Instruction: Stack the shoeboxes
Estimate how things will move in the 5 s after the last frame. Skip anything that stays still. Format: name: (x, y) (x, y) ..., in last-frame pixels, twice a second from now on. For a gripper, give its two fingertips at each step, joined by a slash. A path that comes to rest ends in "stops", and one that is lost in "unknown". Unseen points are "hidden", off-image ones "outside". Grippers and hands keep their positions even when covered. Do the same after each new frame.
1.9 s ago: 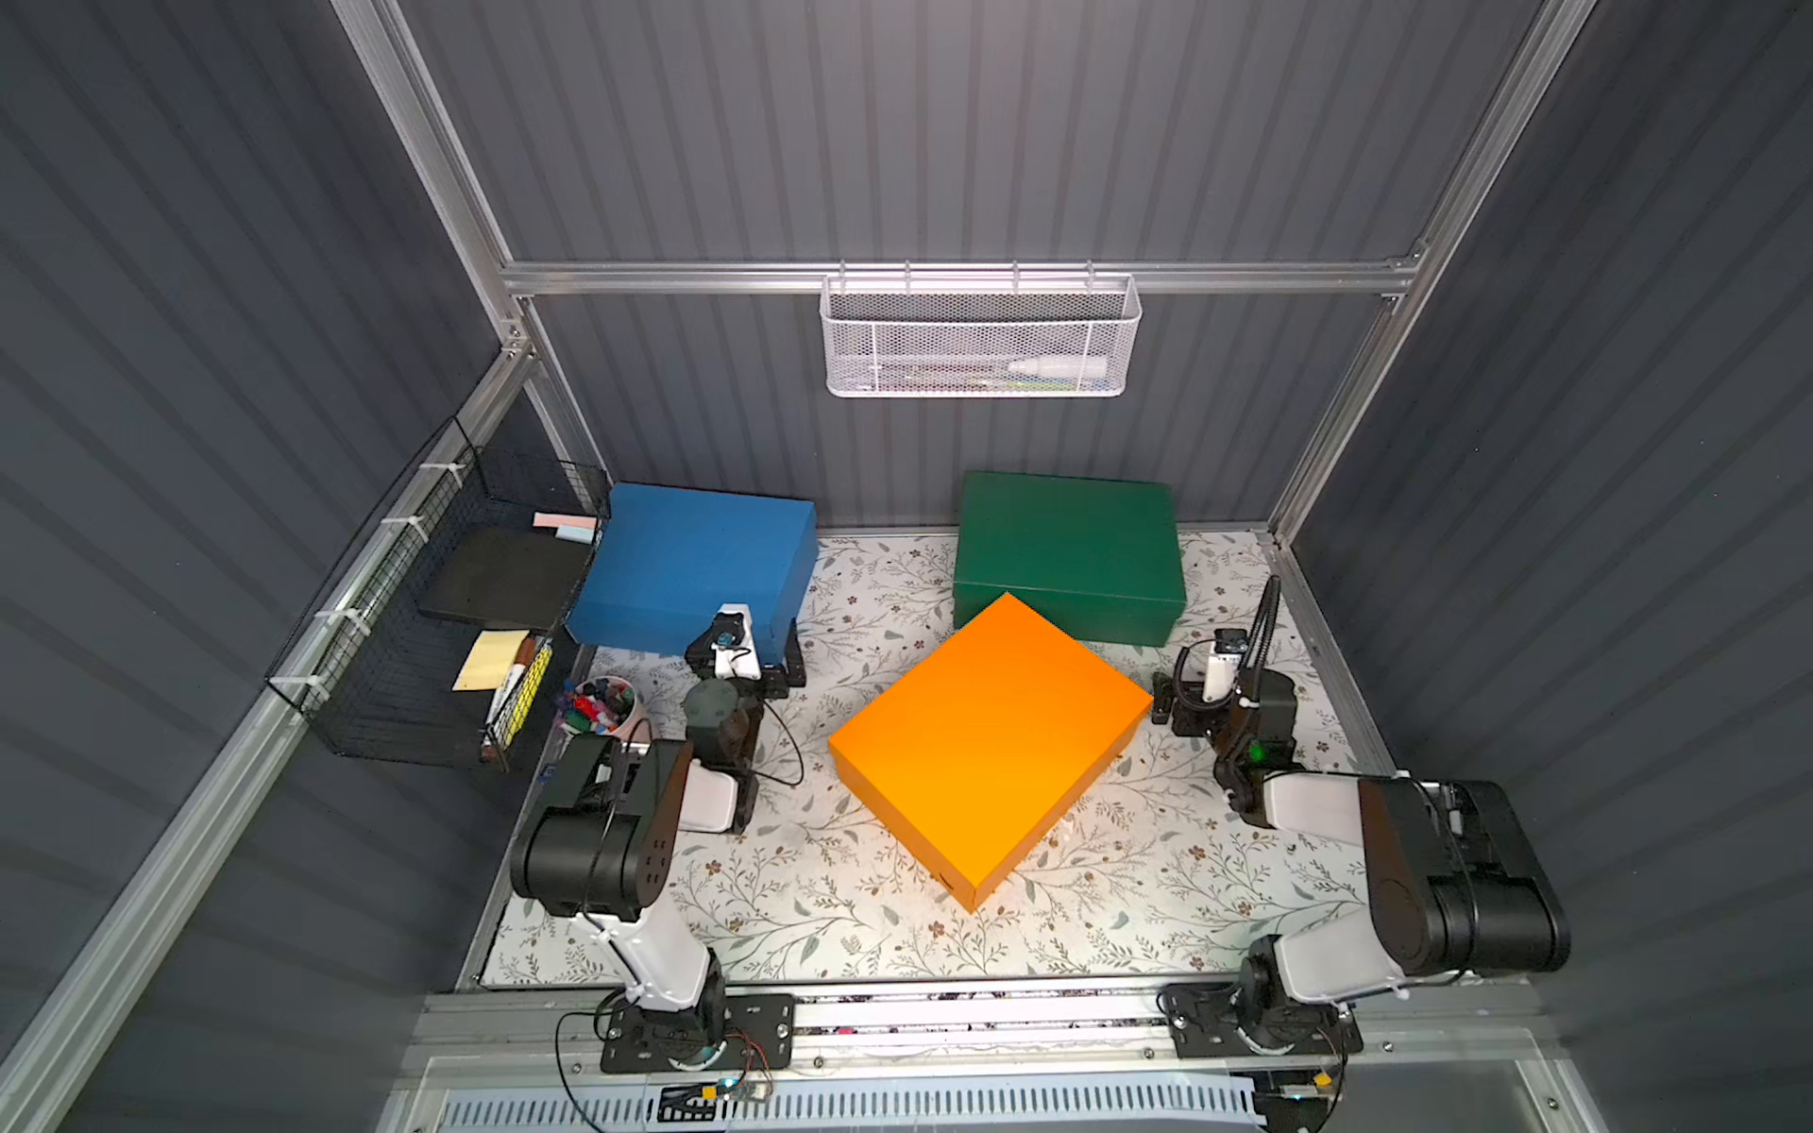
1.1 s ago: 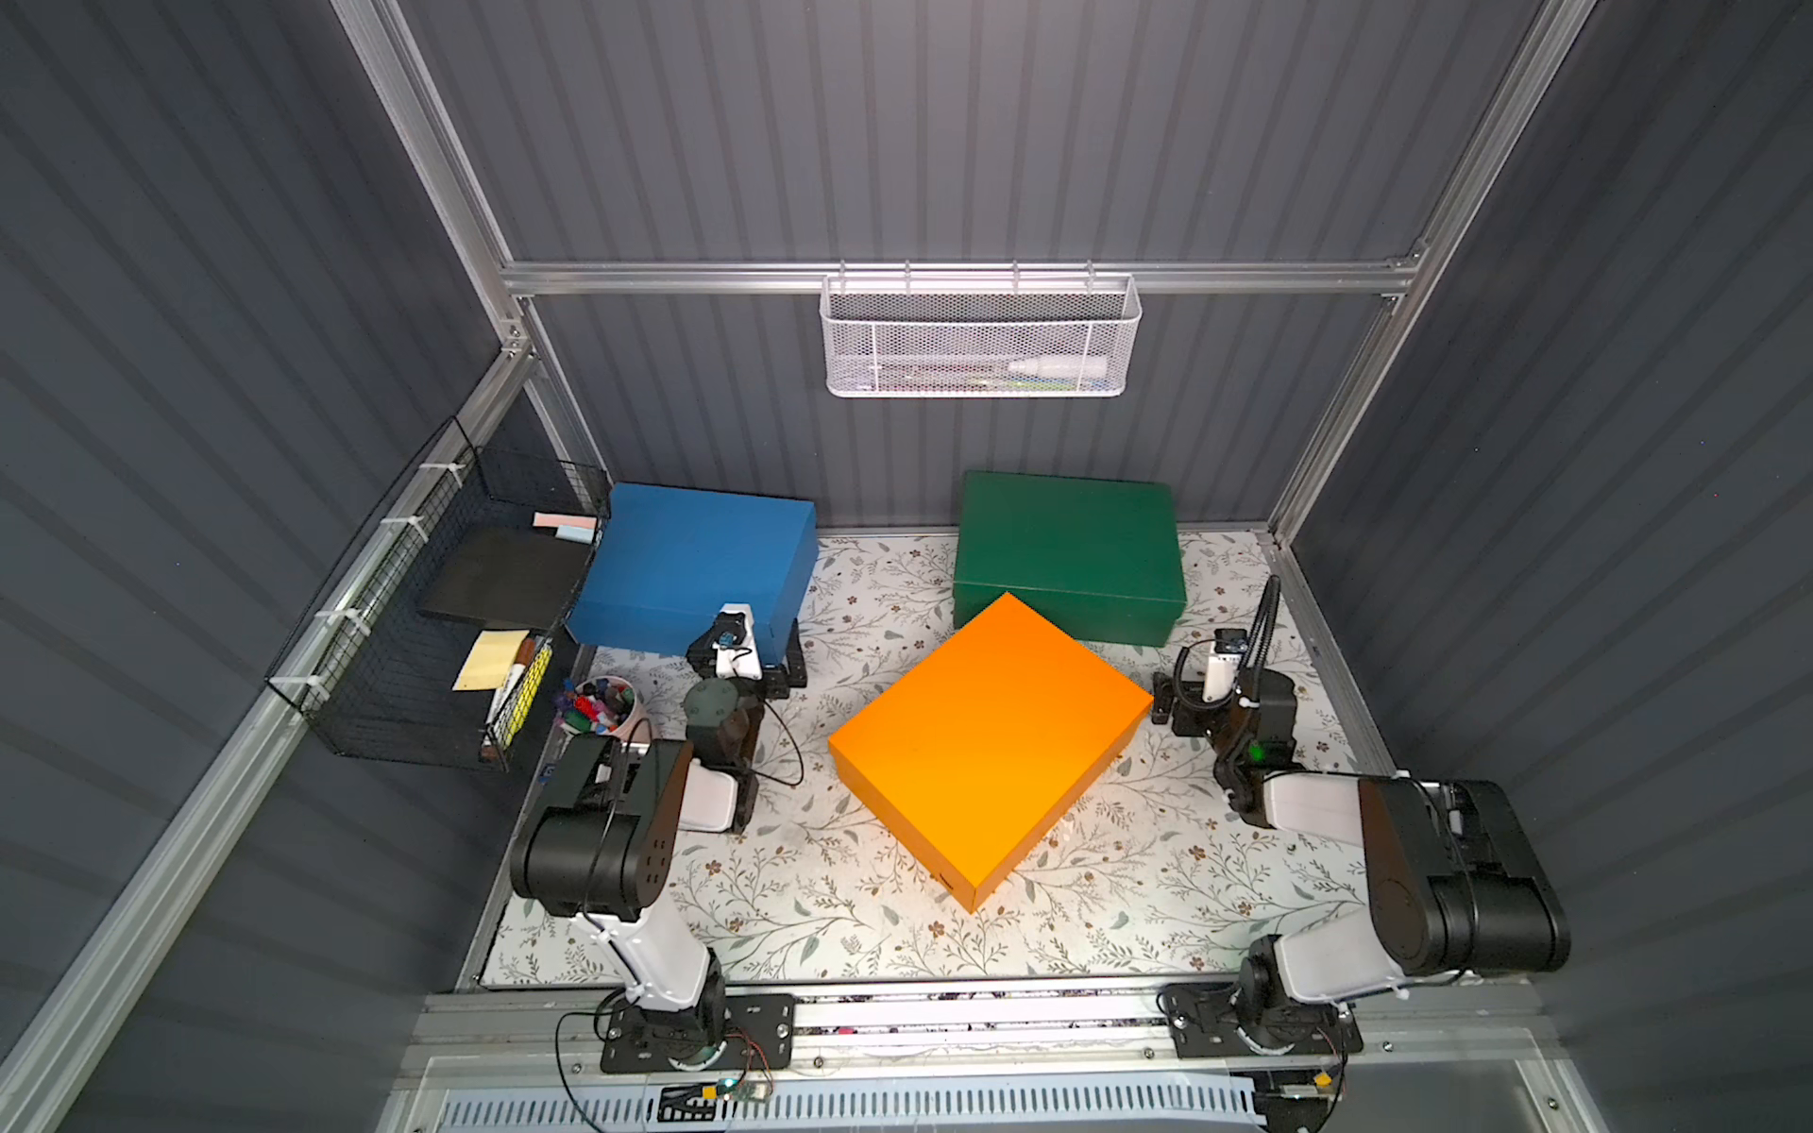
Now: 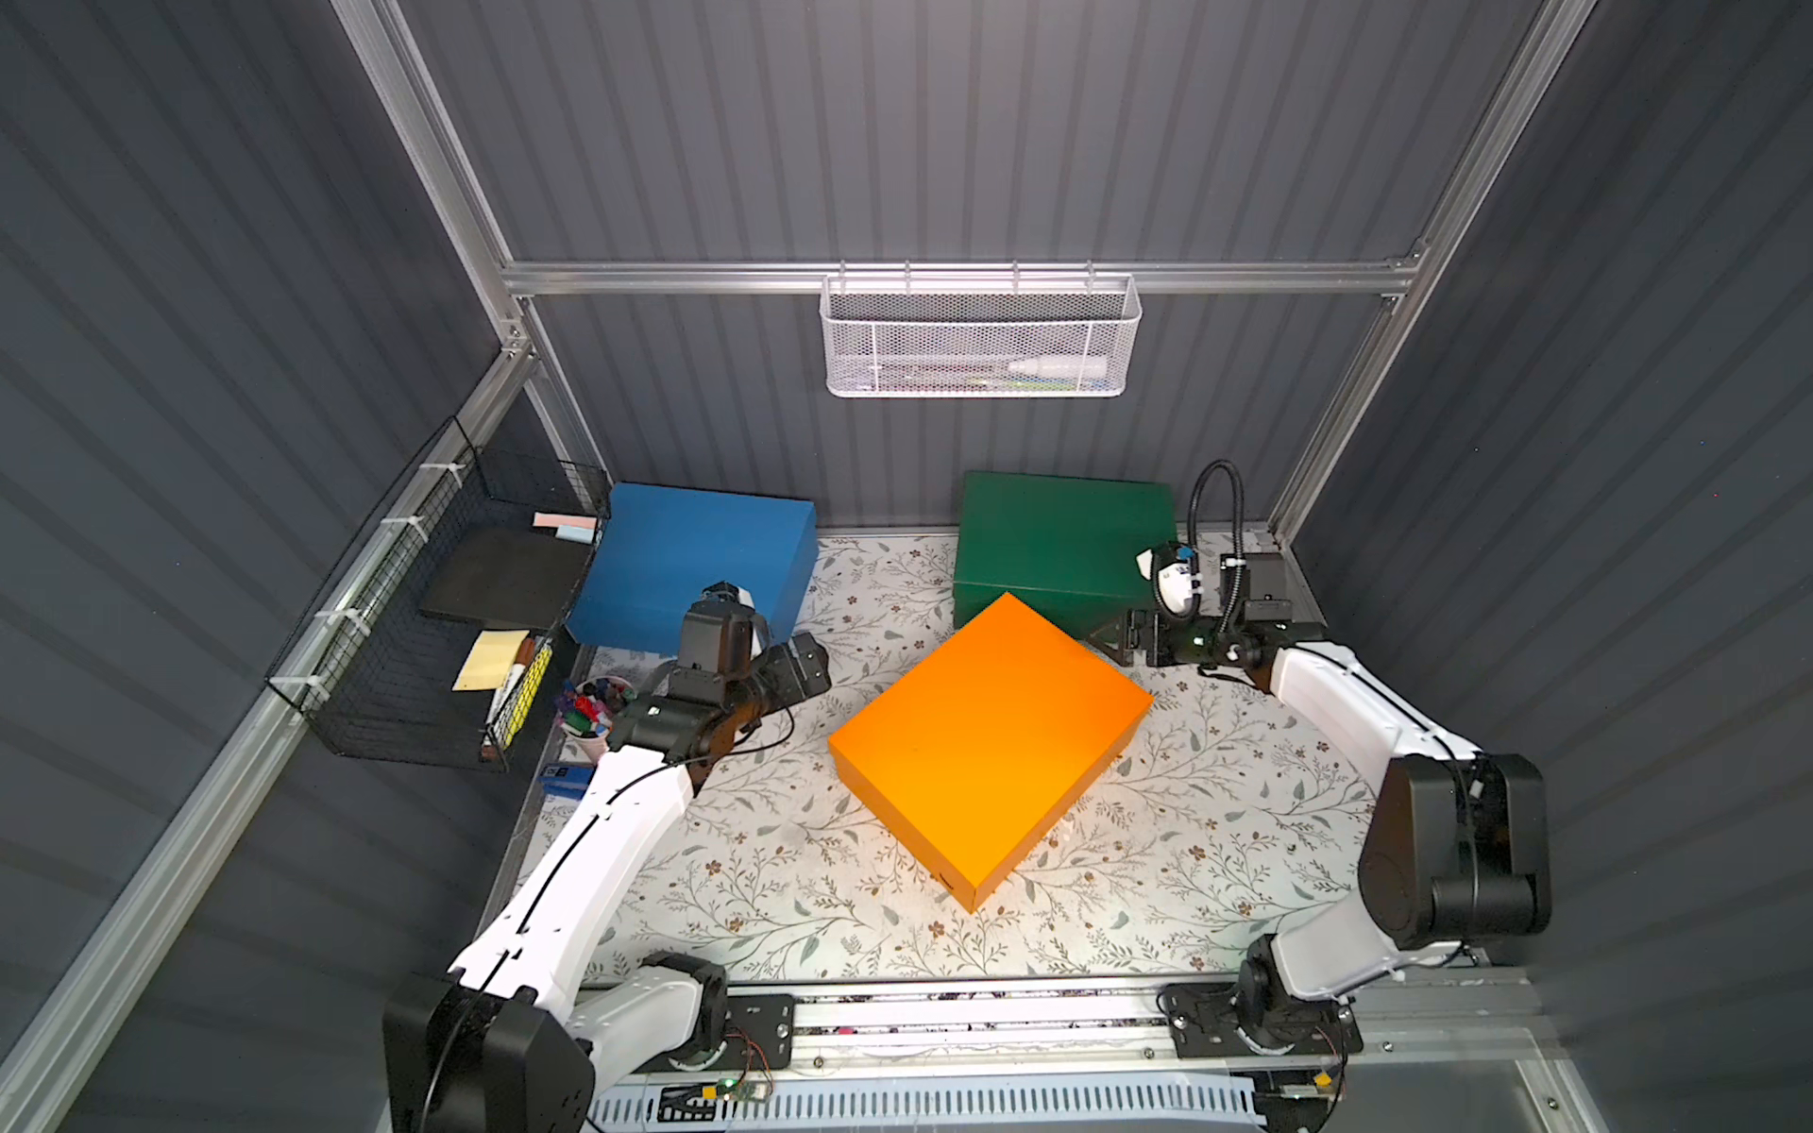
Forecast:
orange shoebox: (989, 745) (987, 748) (987, 754) (993, 758) (1012, 753) (1027, 753) stops
left gripper: (819, 643)/(827, 685) (856, 696)/(850, 728) (880, 728)/(867, 755) (892, 703)/(881, 732) (922, 661)/(911, 689) (942, 647)/(932, 675) (960, 587)/(952, 617) (983, 546)/(972, 576) (1001, 558)/(986, 583) (1005, 558)/(988, 581) (1008, 542)/(991, 567)
right gripper: (1085, 629)/(1096, 657) (1060, 648)/(1075, 673) (1048, 667)/(1065, 689) (1061, 691)/(1077, 713) (1087, 722)/(1100, 744) (1113, 739)/(1122, 760) (1155, 649)/(1163, 672) (1171, 571)/(1181, 596) (1141, 568)/(1155, 591) (1134, 562)/(1151, 585) (1144, 529)/(1159, 554)

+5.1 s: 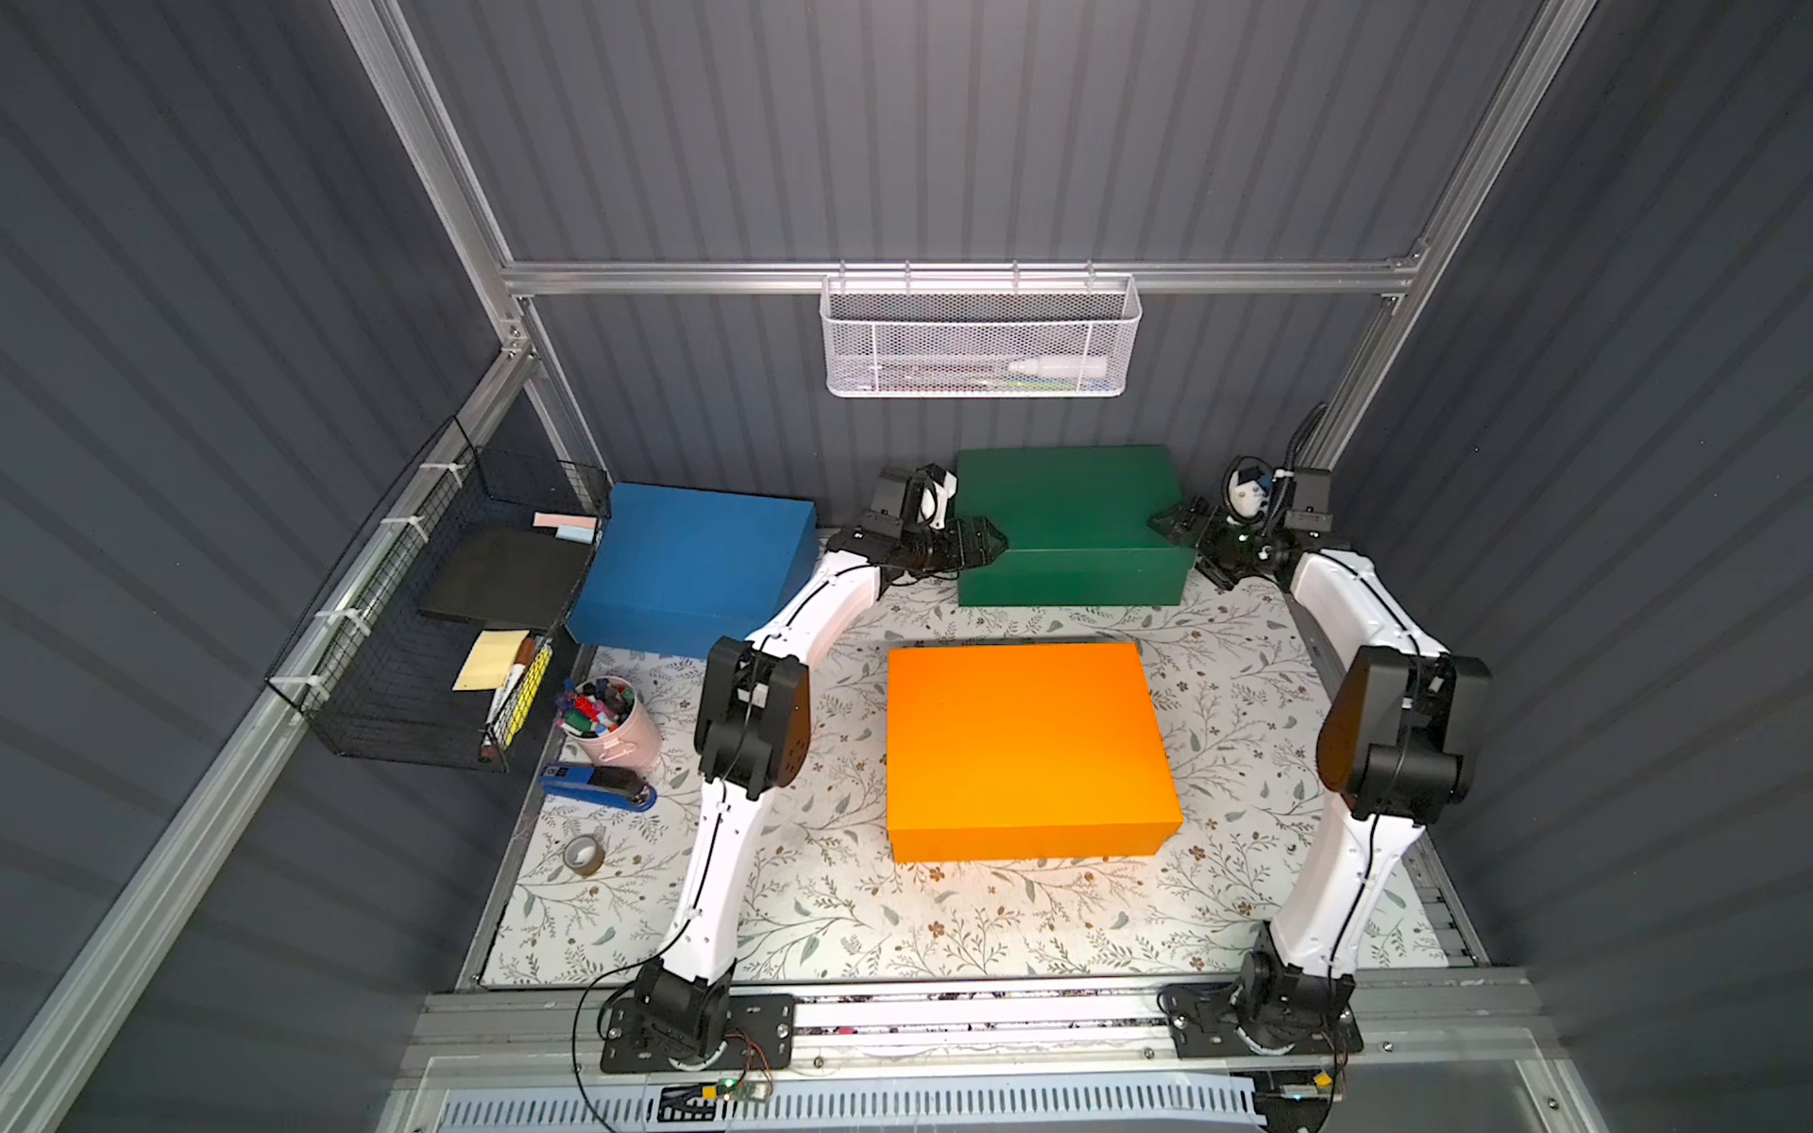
green shoebox: (1071, 527) (1068, 513) (1037, 558) (1031, 620) (1031, 672) (1033, 685) (1036, 679) (1030, 699) stops
left gripper: (1009, 538)/(992, 564) (1000, 518)/(986, 544) (960, 541)/(946, 572) (950, 632)/(937, 665) (945, 701)/(935, 733) (947, 695)/(937, 728) (955, 681)/(944, 715) (948, 694)/(939, 728) stops
right gripper: (1147, 521)/(1161, 547) (1153, 510)/(1167, 535) (1110, 581)/(1128, 606) (1115, 657)/(1134, 686) (1129, 700)/(1144, 730) (1148, 694)/(1160, 728) (1128, 665)/(1144, 697) (1124, 686)/(1141, 715) stops

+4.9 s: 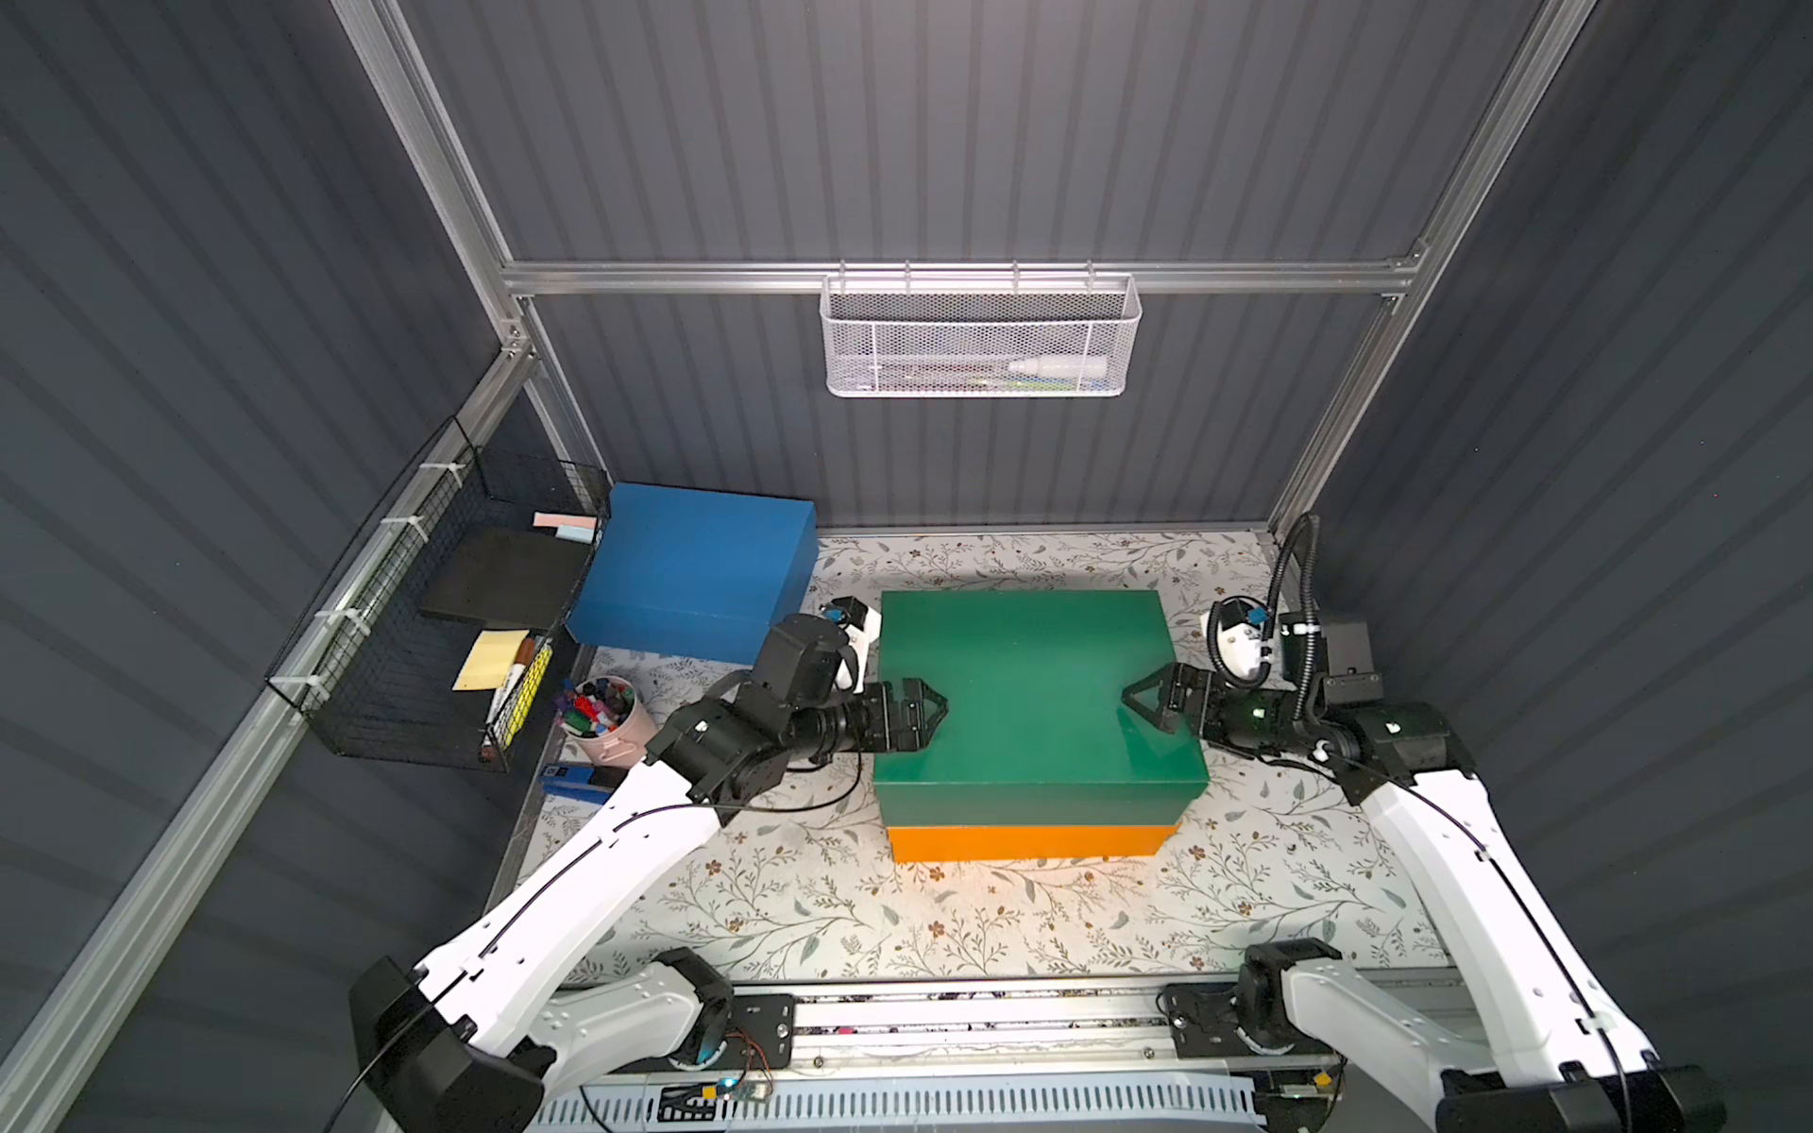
blue shoebox: (694, 572) (694, 572) (694, 572) (694, 572) (694, 570) (699, 569) (795, 581) (816, 583) (816, 583) (816, 583) (862, 583)
left gripper: (949, 702)/(938, 736) (915, 653)/(907, 691) (841, 561)/(839, 592) (841, 545)/(839, 576) (833, 554)/(828, 580) (846, 555)/(840, 581) (940, 541)/(937, 576) (811, 479)/(817, 523) (744, 512)/(752, 551) (747, 543)/(749, 576) (805, 554)/(801, 583)
right gripper: (1119, 694)/(1136, 722) (1136, 677)/(1151, 708) (1153, 634)/(1170, 666) (1142, 611)/(1159, 639) (1142, 612)/(1159, 640) (1144, 612)/(1161, 640) (1147, 612)/(1164, 640) (1138, 580)/(1160, 606) (1125, 570)/(1147, 593) stops

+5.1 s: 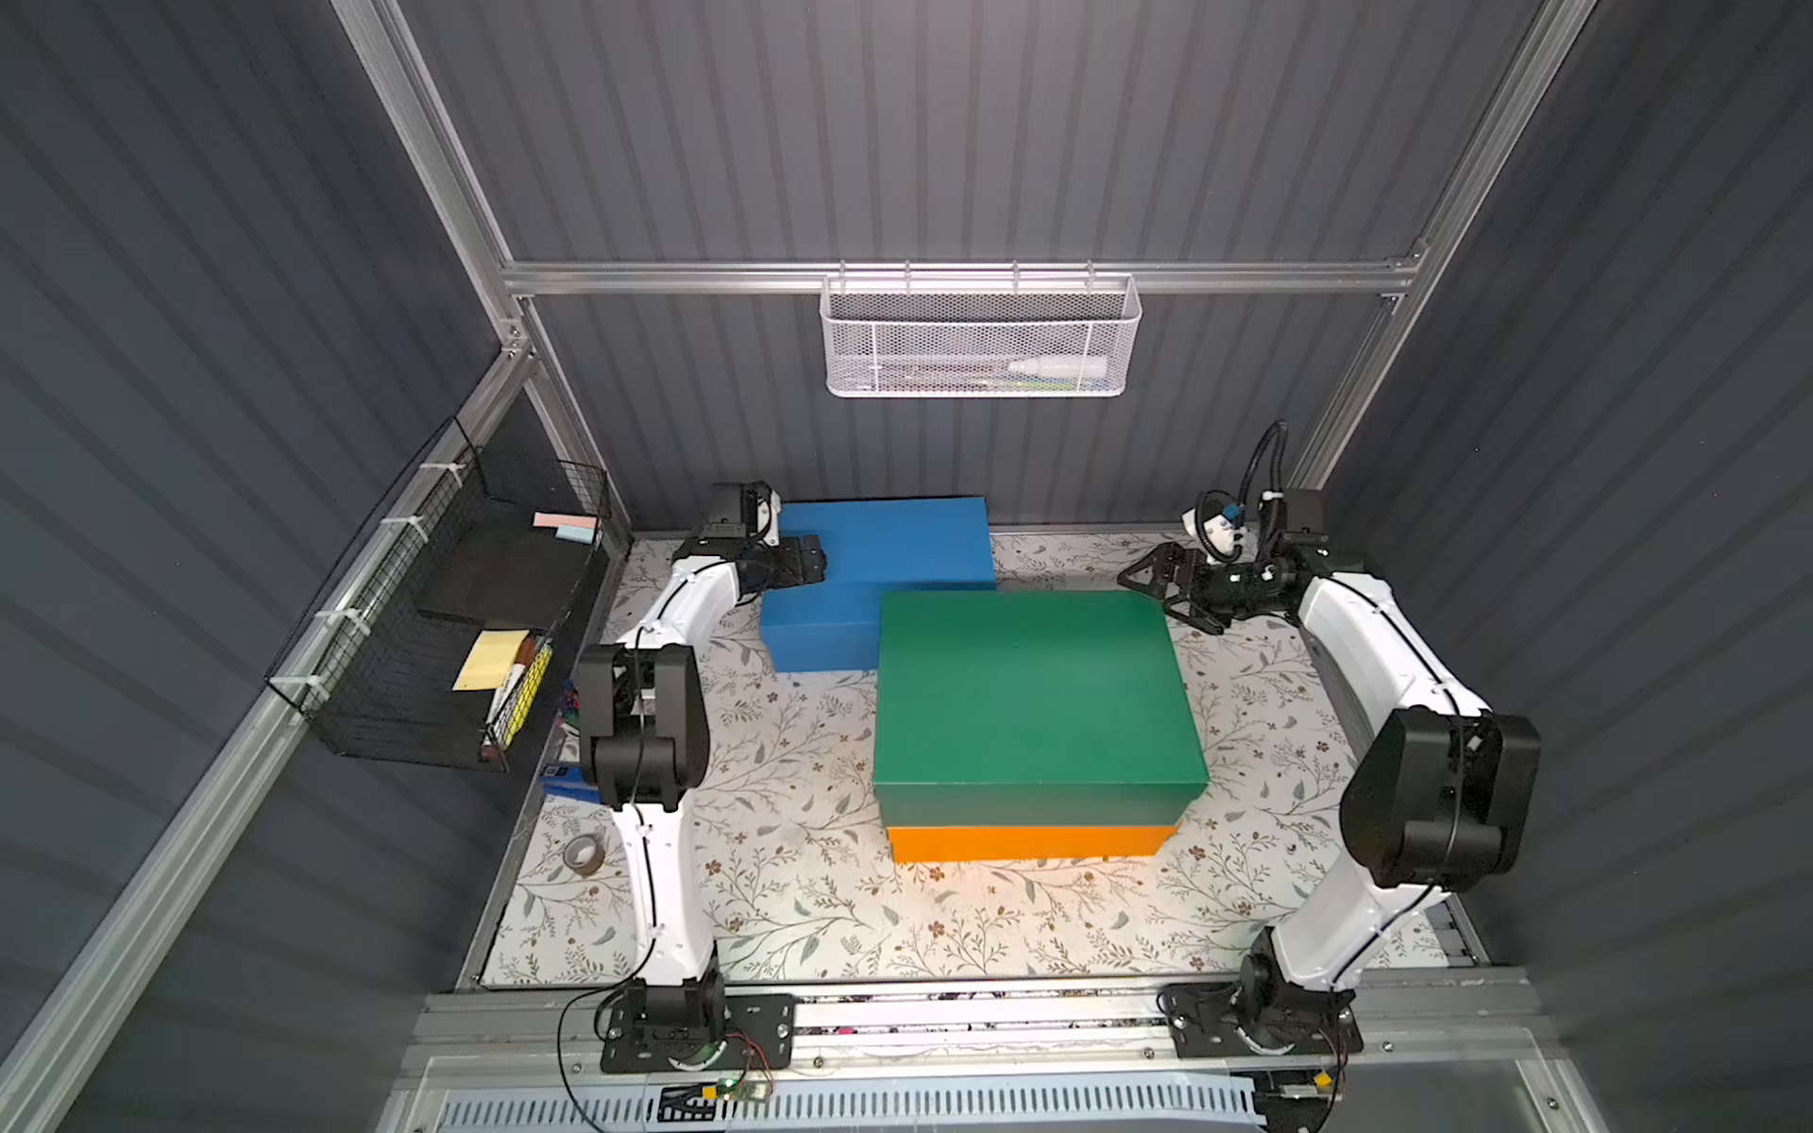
blue shoebox: (878, 583) (921, 581) (959, 579) (980, 575) (986, 572) (987, 553) (988, 517) (989, 506) (994, 485) stops
left gripper: (824, 555)/(819, 583) (861, 557)/(853, 583) (897, 556)/(887, 583) (918, 555)/(906, 583) (922, 557)/(912, 582) (920, 536)/(911, 563) (918, 495)/(907, 526) (915, 474)/(903, 508) (912, 442)/(901, 476) stops
right gripper: (1116, 578)/(1139, 598) (1108, 559)/(1130, 583) (1093, 547)/(1114, 574) (1074, 550)/(1093, 575) (1061, 548)/(1081, 574) (1065, 523)/(1085, 550) (1077, 479)/(1097, 510) (1080, 465)/(1099, 499) (1085, 436)/(1105, 467) (1088, 433)/(1108, 467) (1093, 424)/(1110, 458)

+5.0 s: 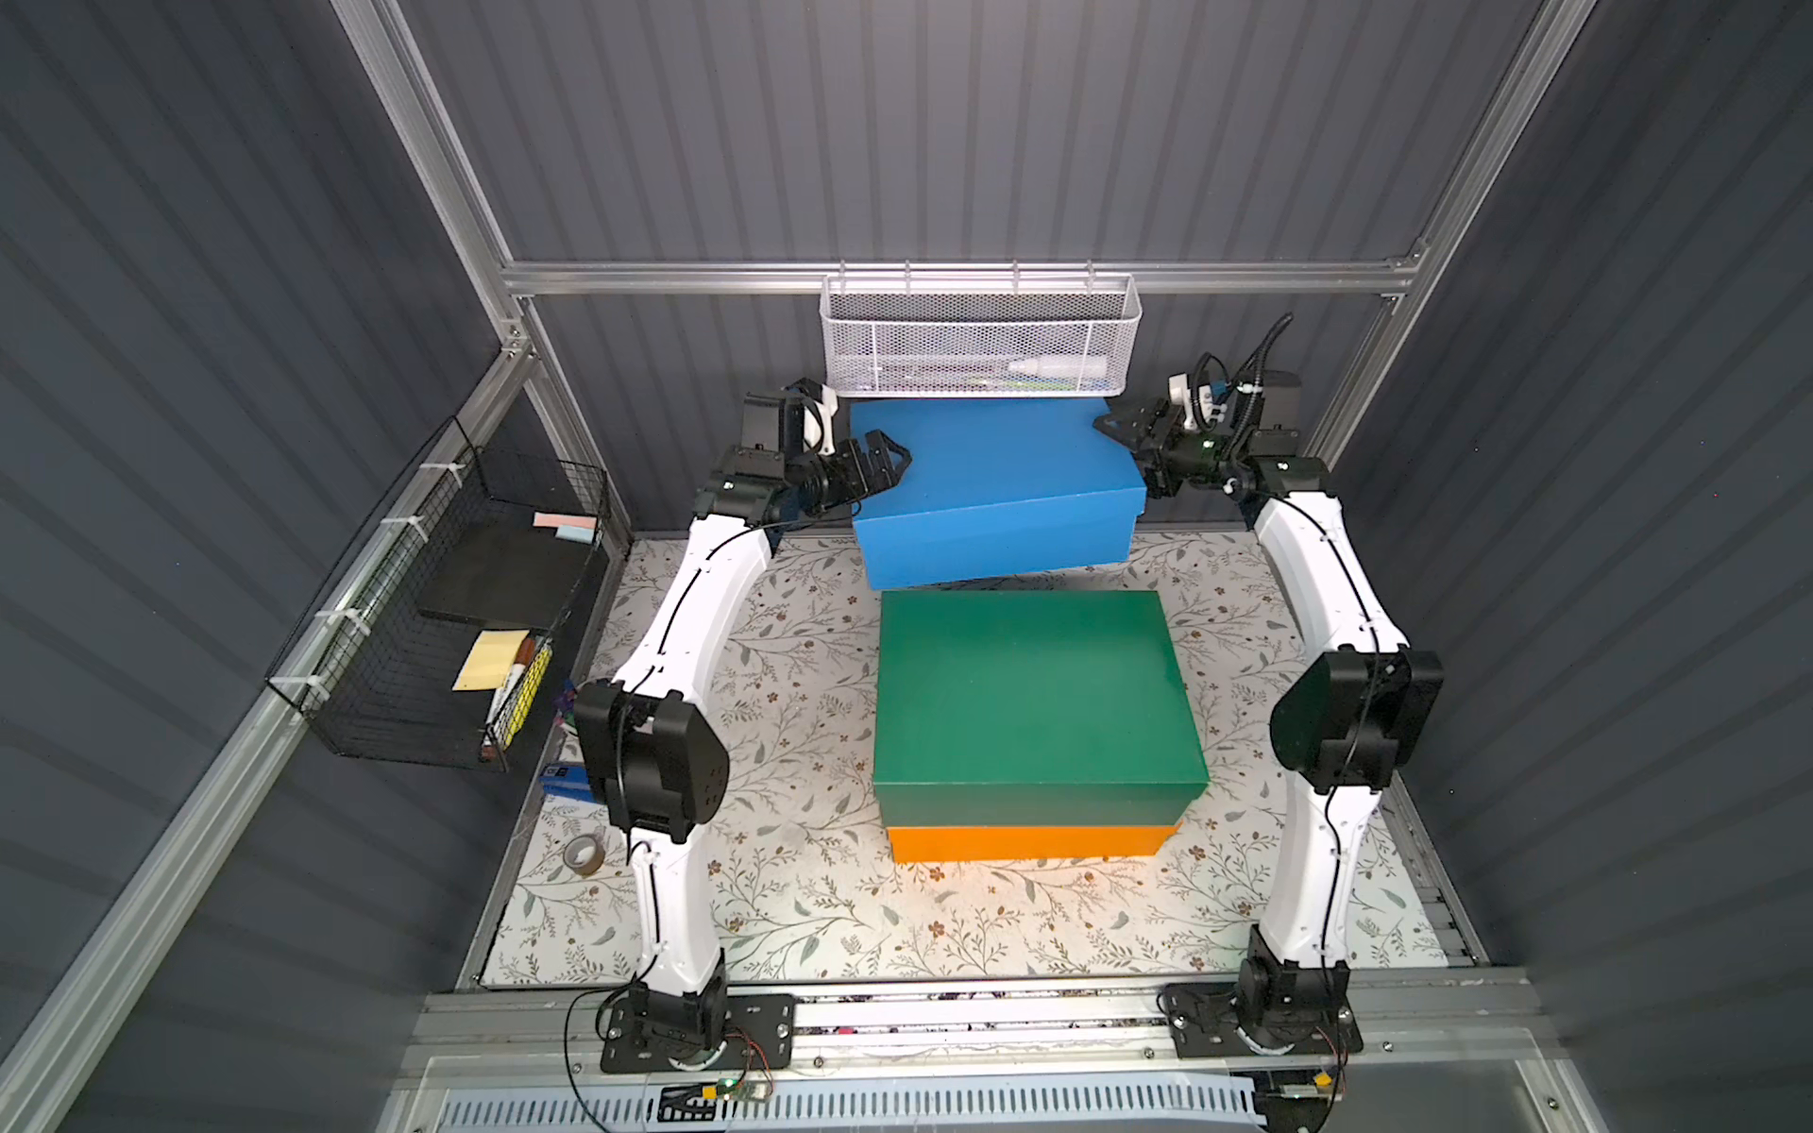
blue shoebox: (997, 490) (992, 499) (989, 496) (986, 488) (996, 455) (1027, 519) (1041, 589) (1042, 644) stops
left gripper: (909, 453)/(898, 484) (904, 453)/(892, 487) (898, 450)/(887, 484) (895, 448)/(884, 484) (901, 410)/(887, 455) (927, 478)/(910, 526) (925, 538)/(906, 595) (932, 606)/(913, 657) stops
right gripper: (1093, 422)/(1110, 456) (1088, 448)/(1108, 482) (1085, 450)/(1108, 484) (1090, 442)/(1110, 476) (1106, 421)/(1126, 460) (1147, 478)/(1167, 522) (1160, 567)/(1182, 612) (1154, 600)/(1174, 643) stops

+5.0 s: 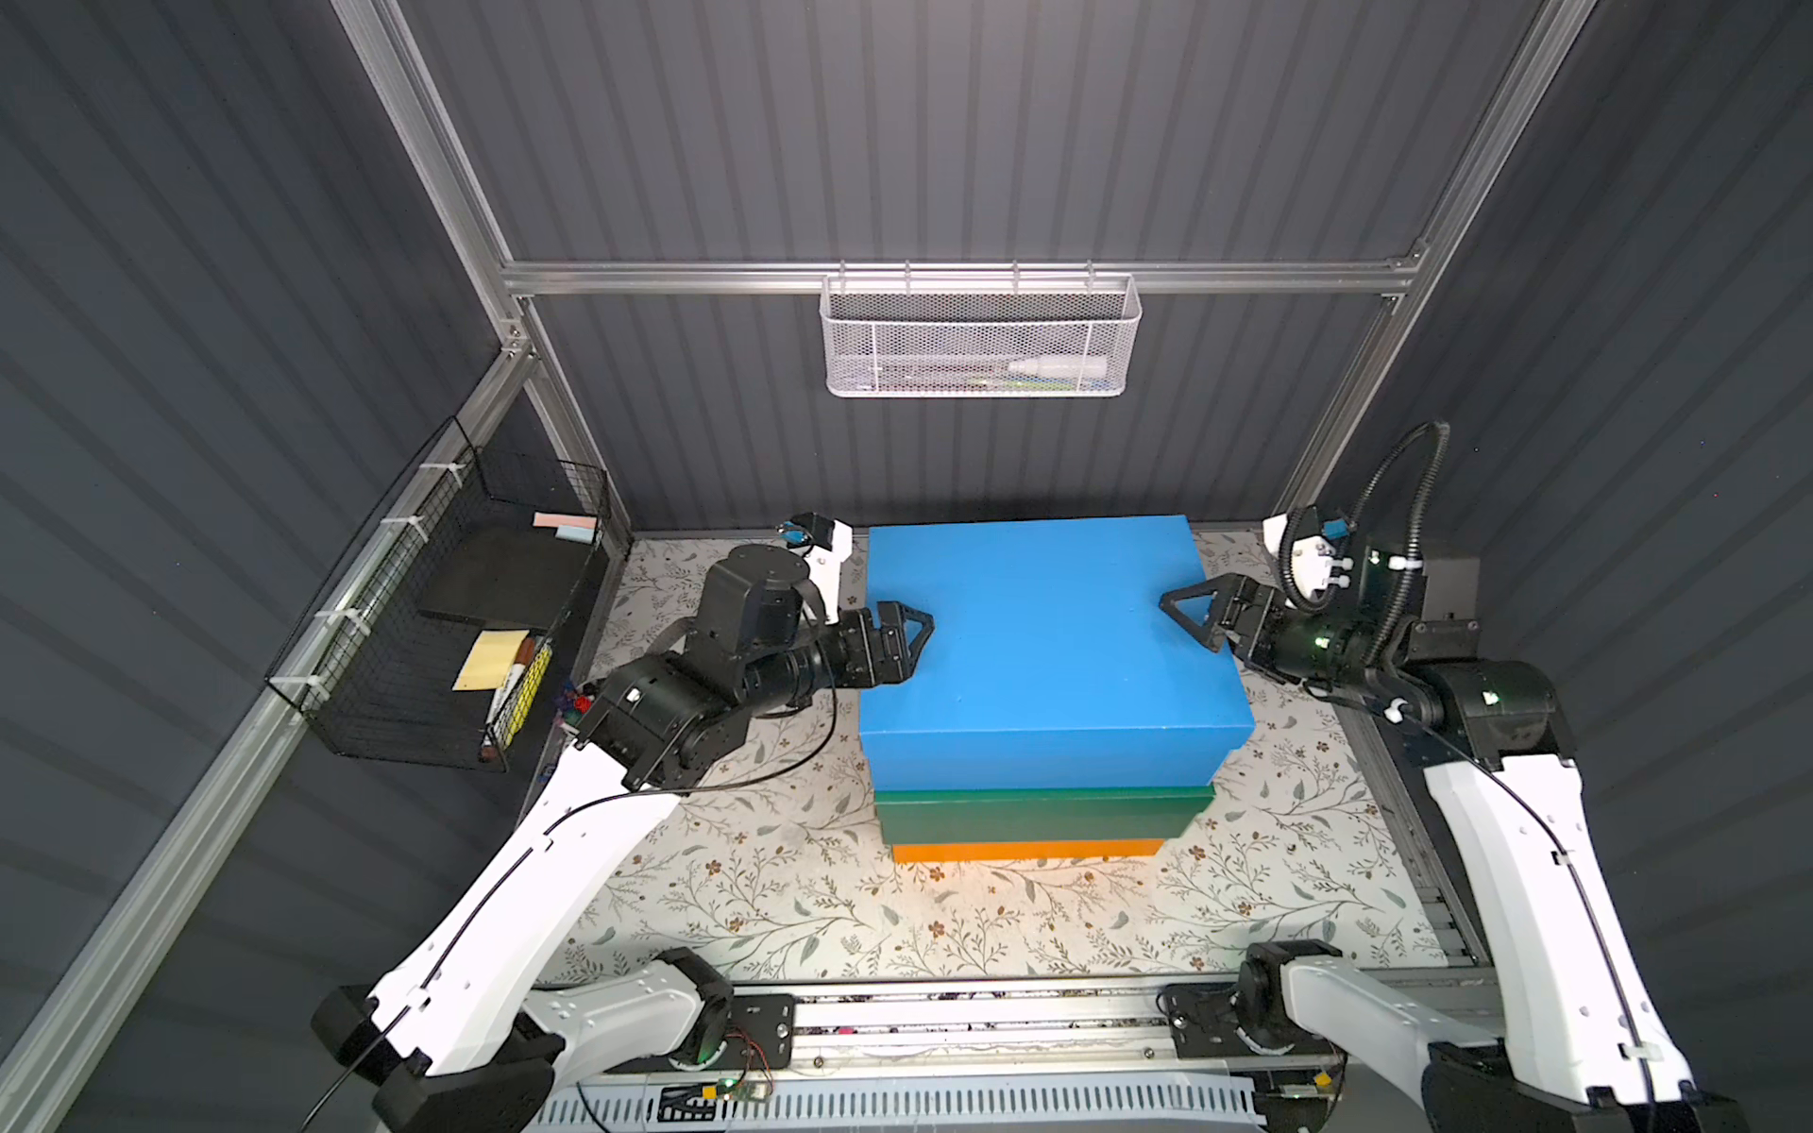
left gripper: (932, 620)/(918, 668) (929, 636)/(912, 684) (929, 629)/(912, 677) (924, 617)/(906, 671) (799, 516)/(807, 561) (826, 633)/(821, 661) (856, 694)/(845, 714) (889, 696)/(880, 716) (893, 683)/(884, 703) stops
right gripper: (1159, 600)/(1178, 643) (1161, 615)/(1184, 655) (1159, 620)/(1181, 660) (1187, 595)/(1210, 637) (1246, 535)/(1269, 572) (1239, 632)/(1252, 665) (1224, 681)/(1233, 712) (1212, 687)/(1221, 716) (1198, 688)/(1207, 714) (1193, 675)/(1202, 700) (1186, 662)/(1194, 688)

